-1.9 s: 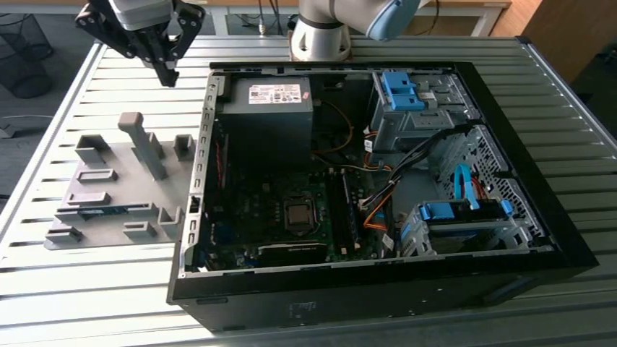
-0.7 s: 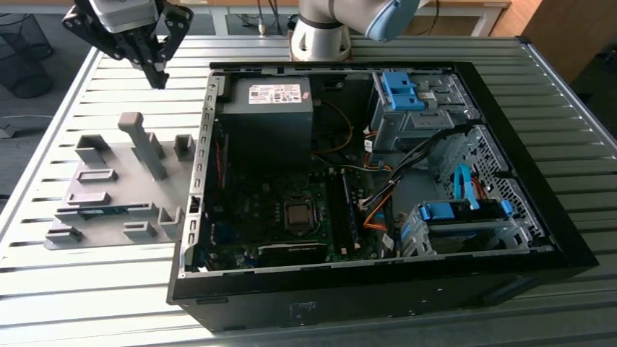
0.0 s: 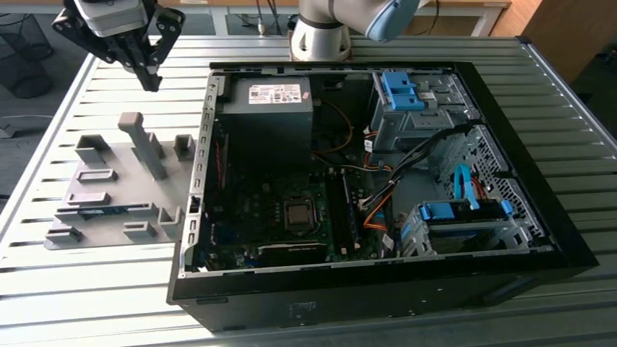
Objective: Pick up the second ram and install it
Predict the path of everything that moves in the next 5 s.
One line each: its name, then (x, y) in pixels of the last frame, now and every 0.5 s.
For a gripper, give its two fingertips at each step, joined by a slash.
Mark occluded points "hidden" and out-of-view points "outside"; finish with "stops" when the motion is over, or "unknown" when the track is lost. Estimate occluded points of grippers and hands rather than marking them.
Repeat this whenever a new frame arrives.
gripper: (156, 89)/(156, 89) (151, 90)/(151, 90) (146, 92)/(146, 92) (142, 93)/(142, 93) (138, 94)/(138, 94) (135, 95)/(134, 95) (131, 96)/(131, 96) (128, 97)/(127, 97) (124, 97)/(124, 97) (121, 98)/(120, 98) (118, 98)/(117, 98)

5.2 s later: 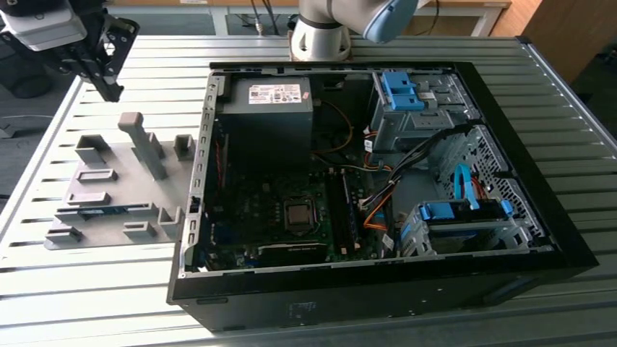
gripper: (116, 99)/(116, 99) (113, 99)/(113, 99) (110, 100)/(109, 100) (103, 100)/(102, 100) (92, 104)/(92, 104) (80, 110)/(80, 110) (63, 115)/(63, 115) (43, 117)/(42, 117) (30, 118)/(30, 118) stops

